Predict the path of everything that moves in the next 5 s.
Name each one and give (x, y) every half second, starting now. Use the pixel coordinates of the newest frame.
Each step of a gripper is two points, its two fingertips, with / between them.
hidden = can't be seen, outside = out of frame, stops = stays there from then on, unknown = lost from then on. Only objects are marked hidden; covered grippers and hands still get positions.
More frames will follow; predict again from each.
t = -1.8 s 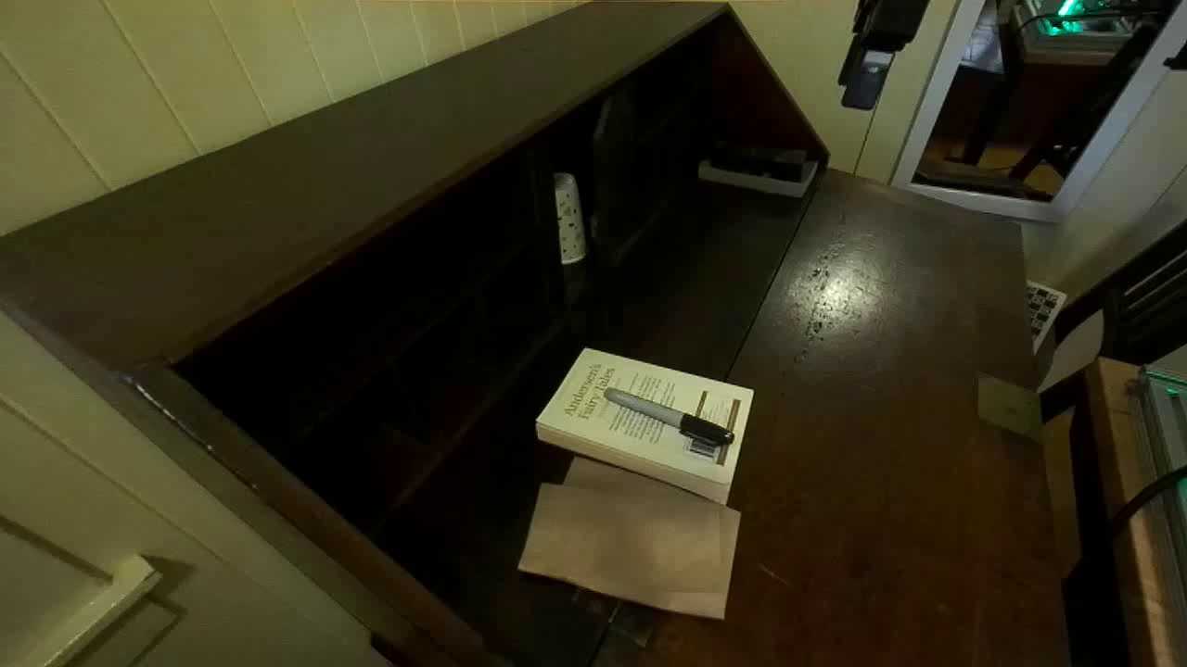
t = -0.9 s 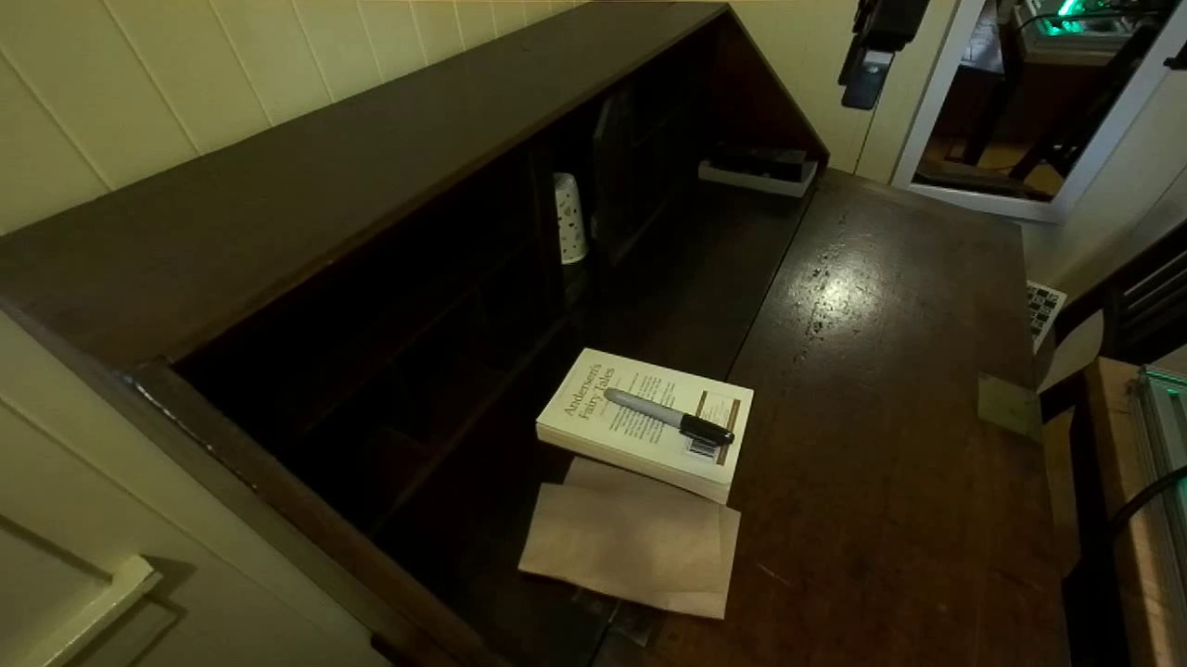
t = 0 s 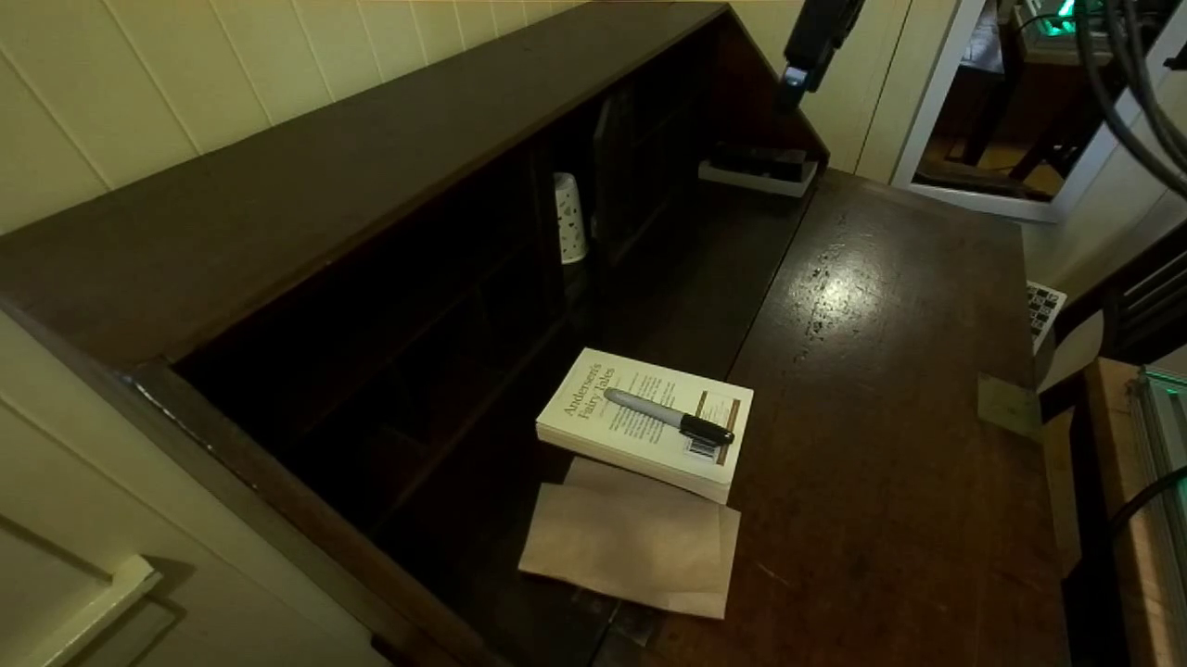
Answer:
small dark wooden door: (616, 174) (616, 174) (616, 174) (616, 174) (616, 174) (617, 174) (631, 176) (651, 179) (664, 174) (670, 170) (671, 169)
gripper: (805, 87)/(782, 110) (735, 118)/(699, 141) (728, 117)/(691, 140) (689, 114)/(645, 130) (646, 114)/(600, 126) (635, 124)/(586, 137) (654, 129)/(606, 145) (705, 117)/(665, 144) (739, 84)/(702, 121) (759, 58)/(717, 93) (754, 24)/(712, 50)

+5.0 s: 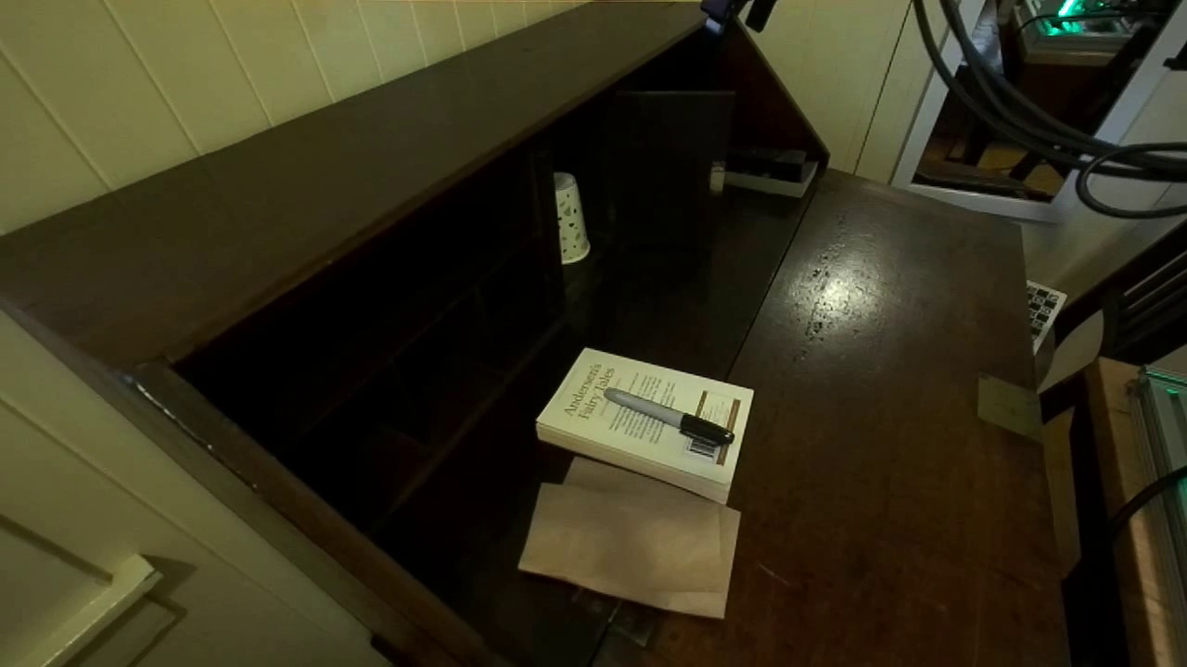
gripper: (754, 24)/(712, 50) (727, 60)/(704, 85) (711, 112)/(712, 140) (711, 111)/(711, 139) (687, 116)/(683, 151) (666, 141)/(662, 183) (651, 155)/(644, 201) (622, 163)/(613, 213) (606, 172)/(597, 223) (593, 172)/(584, 226) (581, 170)/(574, 225)

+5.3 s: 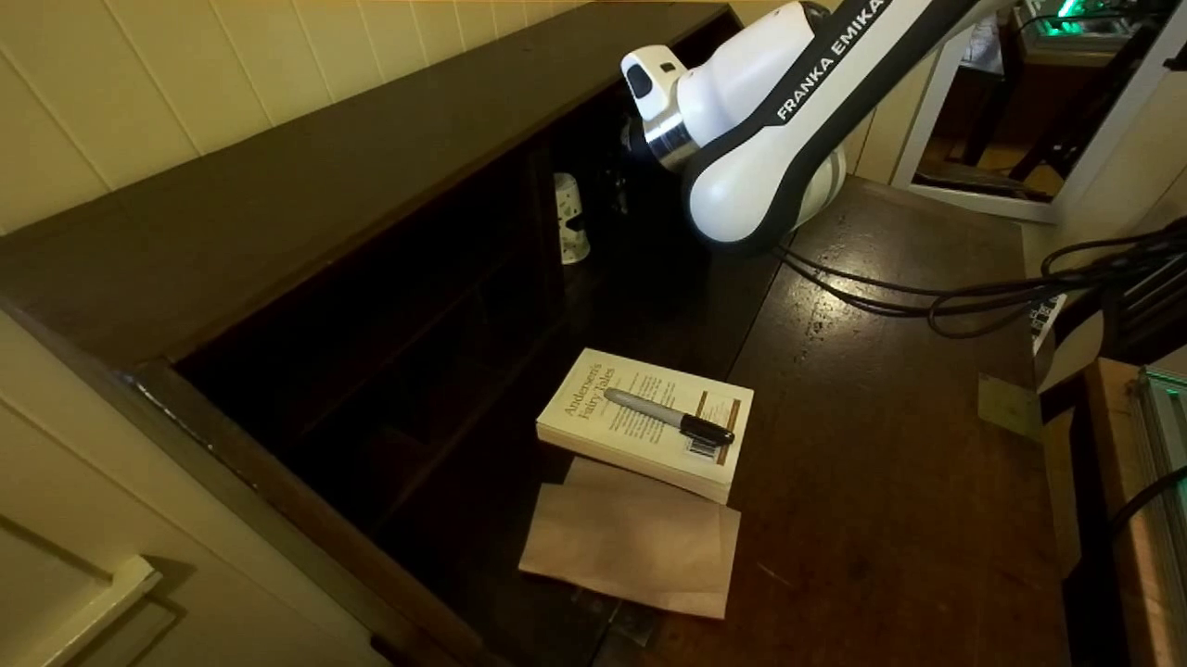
gripper: (577, 169)/(571, 225) (572, 171)/(566, 226) (569, 172)/(560, 226) (568, 188)/(559, 238) (574, 187)/(563, 234) (599, 193)/(589, 240) (629, 208)/(621, 254) (611, 197)/(604, 245) (604, 201)/(597, 250) (593, 194)/(579, 240) (591, 179)/(575, 224)

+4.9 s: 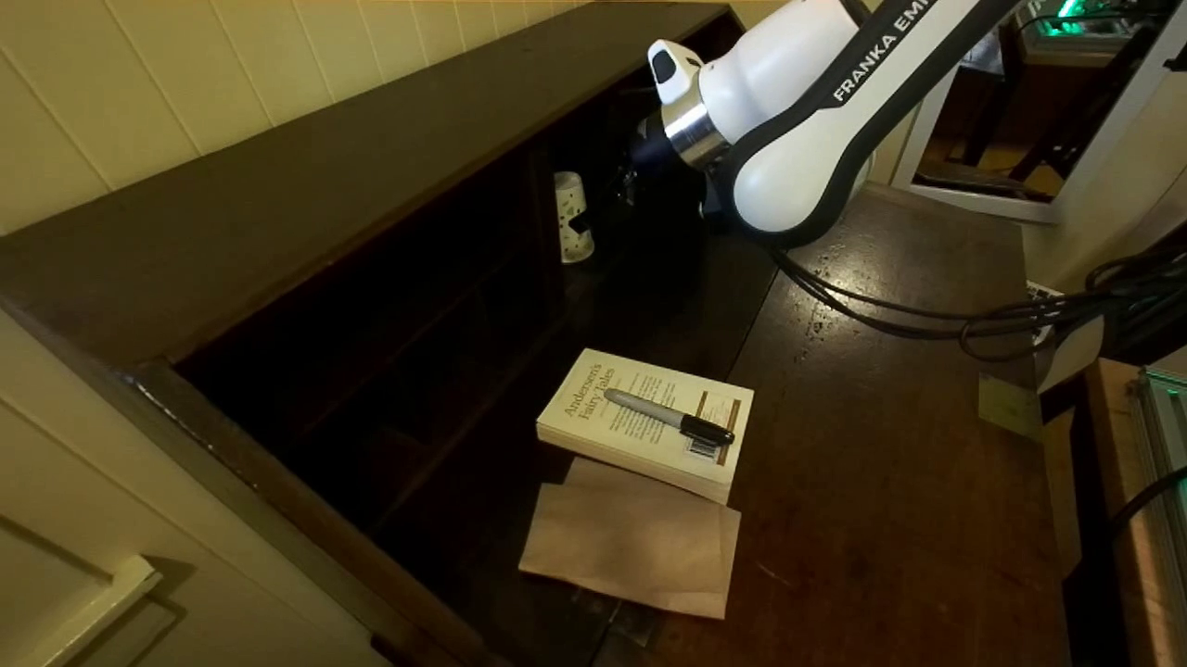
gripper: (590, 181)/(574, 226) (591, 178)/(573, 222) (575, 172)/(555, 214) (568, 175)/(548, 217) (566, 183)/(545, 223) (566, 185)/(547, 222) (580, 190)/(564, 226) (608, 209)/(597, 247) (641, 212)/(633, 252) (625, 204)/(624, 247) (602, 187)/(603, 234)

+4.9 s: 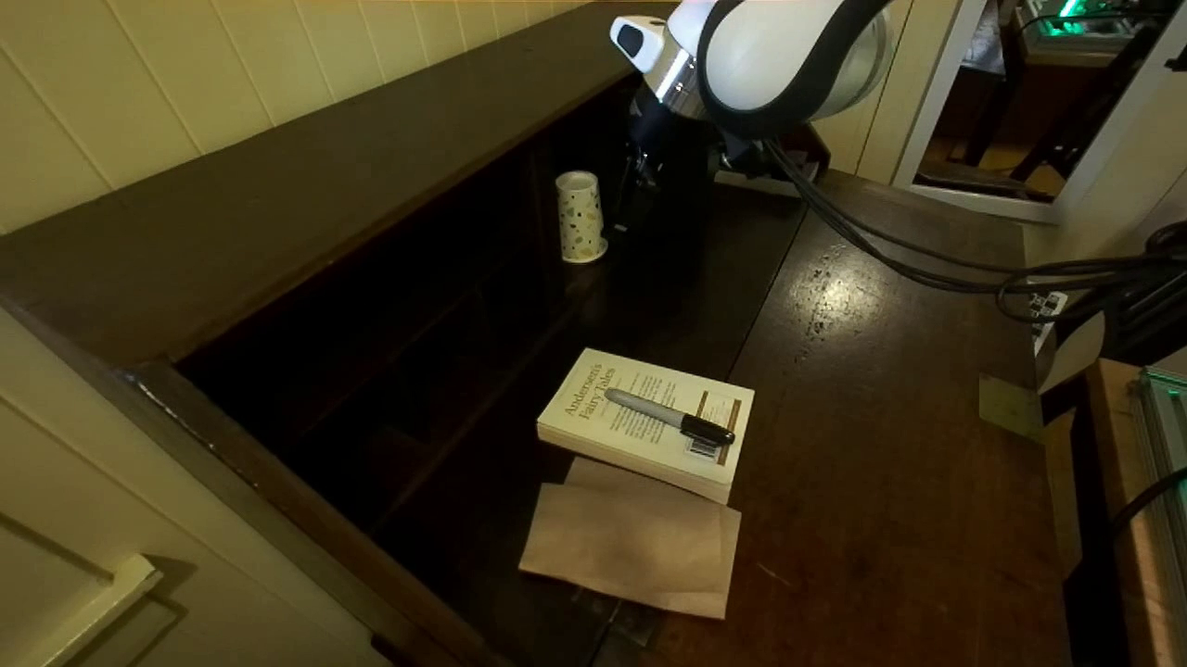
gripper: (606, 189)/(607, 235) (595, 182)/(590, 230) (591, 177)/(581, 225) (589, 184)/(579, 227) (582, 192)/(577, 221) (581, 160)/(572, 210) (587, 174)/(577, 221) (580, 177)/(570, 222) (574, 182)/(565, 218) (563, 189)/(560, 201) (568, 195)/(566, 207)

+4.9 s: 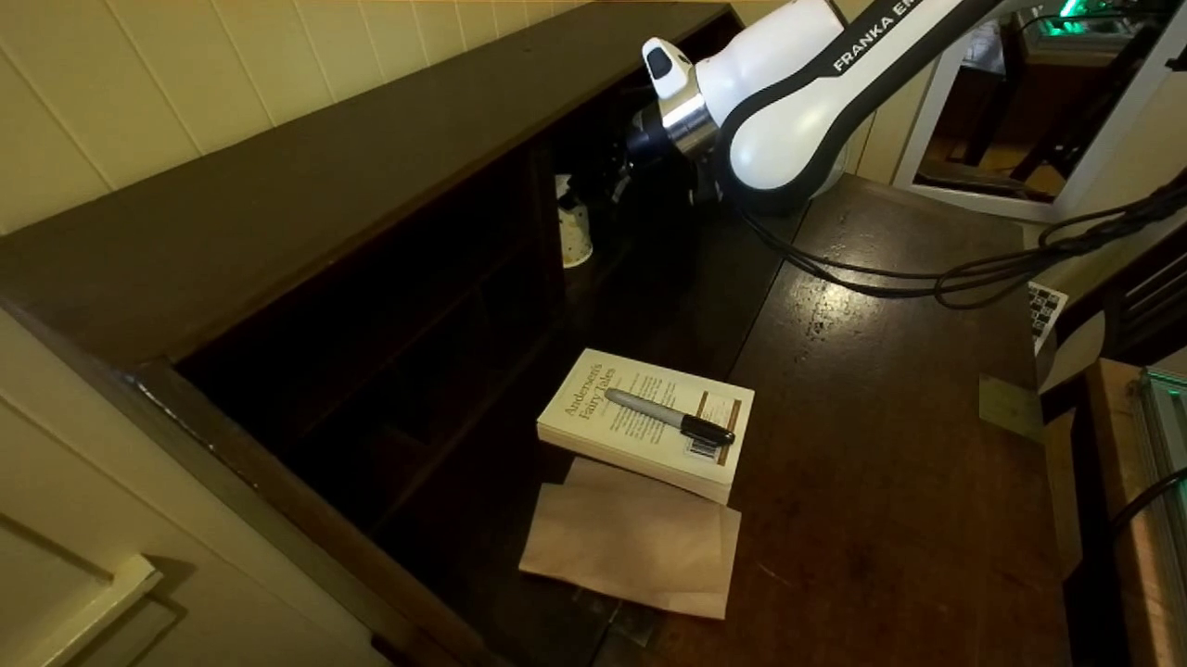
speckled white paper cup: (566, 221) (577, 217) (589, 215) (601, 218) (618, 232) (635, 246) (643, 242) (636, 211) (630, 180) (632, 109) (633, 37)
gripper: (565, 193)/(563, 206) (575, 197)/(574, 211) (579, 207)/(579, 209) (589, 209)/(589, 210) (614, 210)/(614, 212) (618, 232)/(618, 234) (632, 250)/(632, 251) (626, 247)/(625, 248) (609, 166)/(609, 168) (614, 78)/(614, 79) outside

